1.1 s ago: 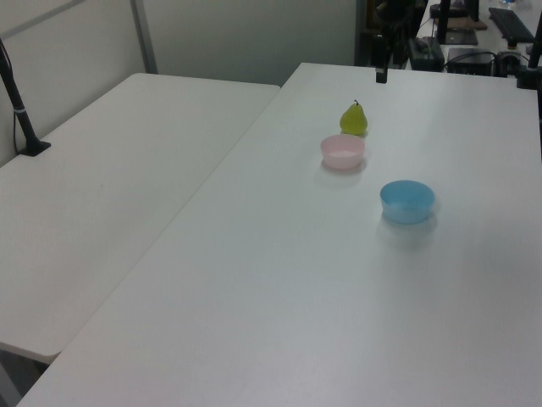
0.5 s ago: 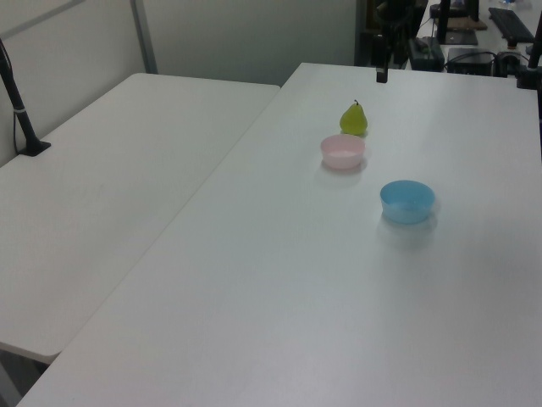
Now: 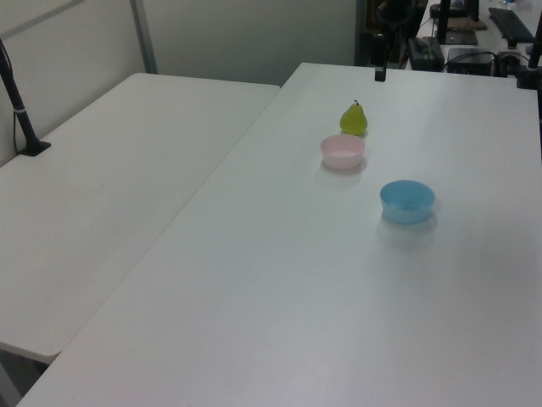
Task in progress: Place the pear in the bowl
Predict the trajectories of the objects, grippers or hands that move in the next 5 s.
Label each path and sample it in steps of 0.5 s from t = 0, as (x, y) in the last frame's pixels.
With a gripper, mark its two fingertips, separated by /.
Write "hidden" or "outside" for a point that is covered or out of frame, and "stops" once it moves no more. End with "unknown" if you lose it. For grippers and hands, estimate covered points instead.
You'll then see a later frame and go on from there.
green pear: (354, 120) (354, 120) (354, 120) (354, 120) (354, 120) (353, 119) (352, 110) (356, 90) (350, 118) (350, 131) (346, 140)
gripper: (394, 63)/(380, 80) (381, 63)/(368, 79) (373, 78)/(358, 93) (369, 94)/(354, 109) (365, 107)/(350, 122) (357, 115)/(347, 126) (355, 104)/(344, 115) (364, 82)/(351, 92) (354, 116)/(340, 126) (357, 128)/(343, 138) (352, 135)/(338, 145)

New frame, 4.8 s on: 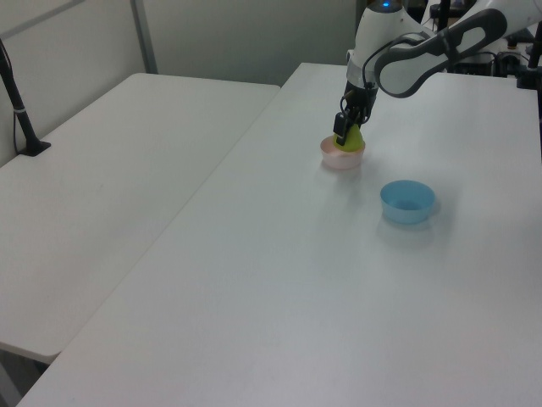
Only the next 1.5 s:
gripper: (354, 133)/(341, 143) (349, 138)/(336, 149) (347, 127)/(328, 141) (357, 106)/(338, 122)

